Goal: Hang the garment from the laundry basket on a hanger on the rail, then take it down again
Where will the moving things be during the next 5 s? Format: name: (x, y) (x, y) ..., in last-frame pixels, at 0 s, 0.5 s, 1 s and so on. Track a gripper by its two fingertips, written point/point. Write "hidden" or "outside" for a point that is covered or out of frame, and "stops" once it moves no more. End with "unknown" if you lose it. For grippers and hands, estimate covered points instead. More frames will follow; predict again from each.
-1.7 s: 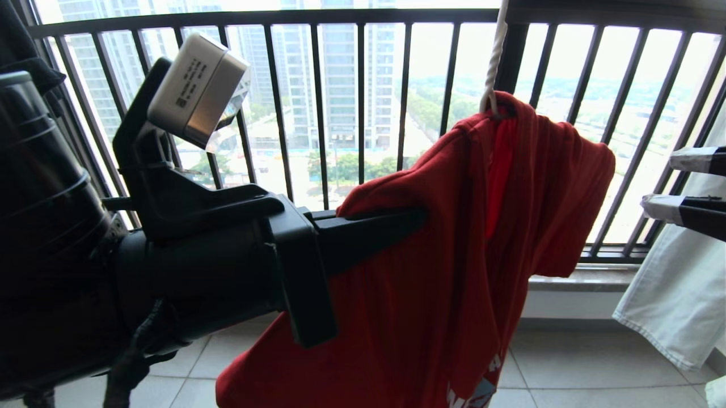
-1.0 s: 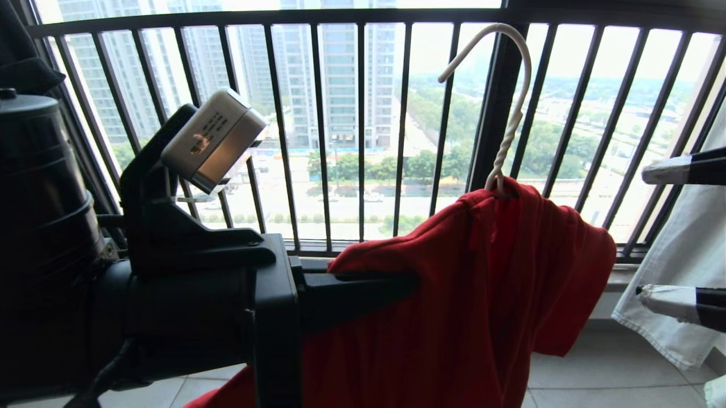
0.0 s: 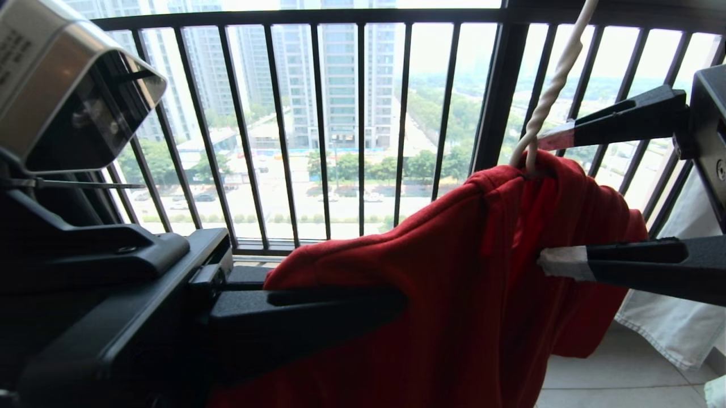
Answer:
red T-shirt: (448, 306) (448, 295) (452, 299) (454, 300) (459, 300) (482, 300) (467, 297) (467, 288) (529, 263) (578, 243) (596, 244)
white wire hanger: (510, 193) (510, 182) (522, 189) (540, 197) (556, 198) (570, 189) (552, 180) (536, 166) (586, 134) (654, 111) (694, 111)
robot's left gripper: (393, 286)/(400, 294) (380, 278)/(386, 287) (379, 273)/(385, 283) (373, 244)/(379, 251) (375, 227)/(379, 231) (351, 213)/(395, 260) (233, 110)/(213, 44) outside outside outside outside
robot's right gripper: (538, 248)/(540, 137) (534, 281)/(520, 157) (534, 295)/(508, 202) (530, 236)/(527, 228) (554, 232)/(550, 223) (559, 224)/(554, 215) (547, 214)/(544, 206) (534, 211)/(533, 205) (589, 168)/(590, 165) (665, 131)/(668, 130) (700, 140)/(704, 139)

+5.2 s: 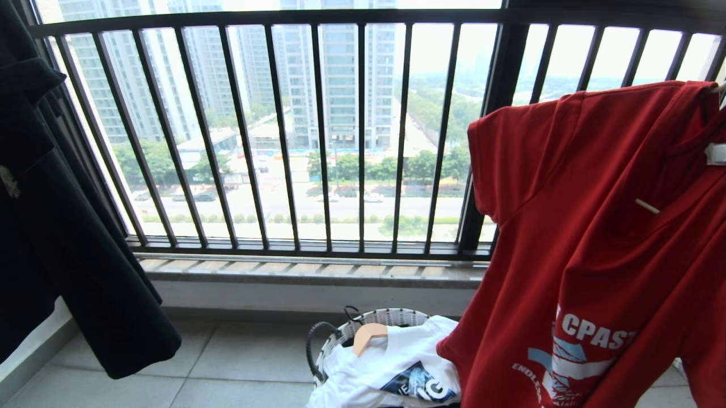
red T-shirt: (599, 247) (609, 249) (618, 256) (620, 254) (621, 252) (622, 252) (622, 254) (622, 256) (623, 256) (621, 256) (611, 252)
white wire hanger: (706, 116) (718, 139) (724, 159) (724, 156) (724, 154) (724, 154) (724, 157) (724, 160) (724, 159) (723, 158) (719, 146)
robot's left gripper: outside outside (25, 135)/(28, 135) (29, 135)/(32, 135) (29, 135)/(31, 135) (25, 134)/(28, 134) (19, 132)/(21, 132) (10, 129)/(12, 129) (8, 129)/(11, 129) (15, 132)/(18, 132) (29, 136)/(32, 136)
robot's right gripper: (711, 150)/(715, 149) outside outside outside outside outside outside outside outside outside outside

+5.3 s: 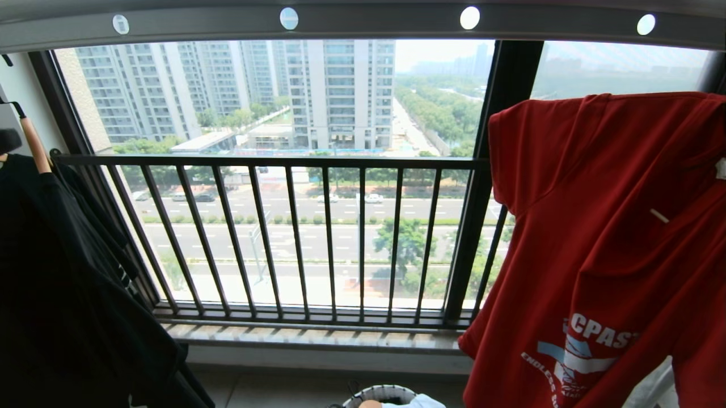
red T-shirt: (601, 244) (594, 246) (590, 246) (590, 242) (590, 238) (589, 238) (588, 242) (589, 252) (592, 256) (586, 254) (578, 252)
white wire hanger: (715, 130) (681, 125) (656, 121) (646, 116) (635, 111) (627, 111) (620, 117) (616, 127) stops
robot's left gripper: (26, 133)/(29, 133) (17, 129)/(20, 129) outside outside outside outside outside outside outside outside outside
robot's right gripper: (720, 166)/(724, 165) (671, 158)/(675, 158) (640, 155)/(644, 155) (620, 147)/(624, 146) (620, 144)/(624, 144) (617, 144)/(621, 143) (612, 148)/(616, 147) (605, 160)/(610, 160) (594, 176)/(637, 169) (626, 231)/(692, 223) (673, 247)/outside

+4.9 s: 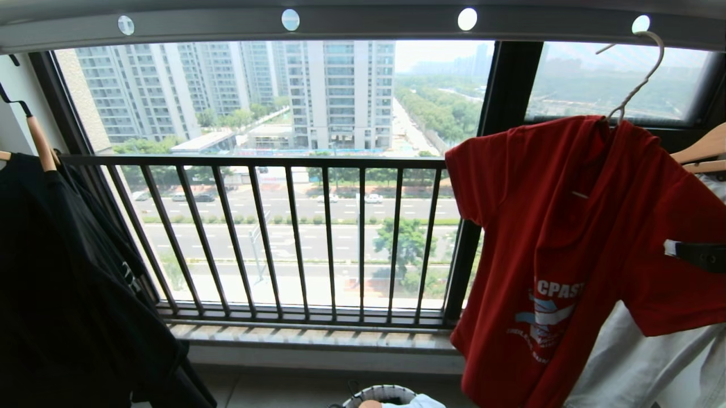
robot's right gripper: (667, 246)/outside (705, 258)/outside outside outside outside outside outside outside outside stops

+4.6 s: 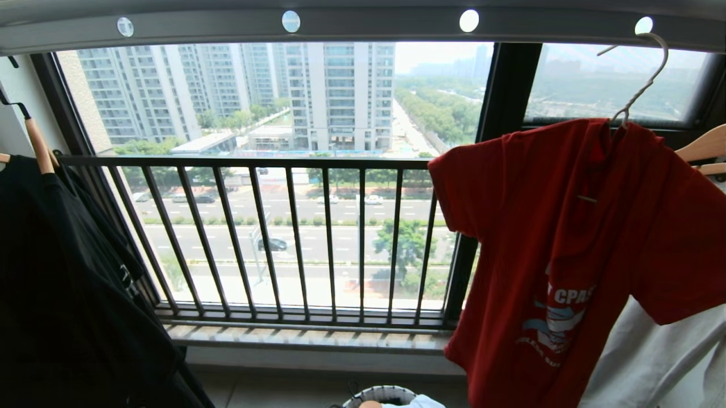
robot's right gripper: outside outside outside outside outside outside outside outside outside (708, 87)/outside (626, 85)/(672, 86)

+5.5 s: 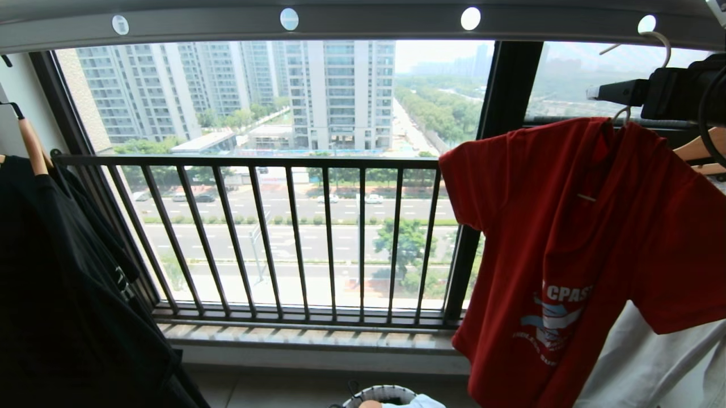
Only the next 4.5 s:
red T-shirt: (574, 252) (576, 252) (592, 252) (593, 246) (593, 240) (597, 231) (599, 247) (572, 284) (555, 296) (542, 306)
white wire hanger: (617, 130) (618, 130) (633, 127) (642, 119) (651, 111) (668, 98) (678, 112) (625, 177) (602, 200) (583, 218)
robot's right gripper: (589, 93)/(640, 95) (599, 95)/(619, 96) (612, 93)/(616, 93) (620, 85)/(624, 85) (632, 72)/(636, 72) (650, 54)/(655, 54) (653, 68)/(657, 68) (590, 134)/(594, 134) (561, 172)/(564, 171) (548, 170)/(550, 169)

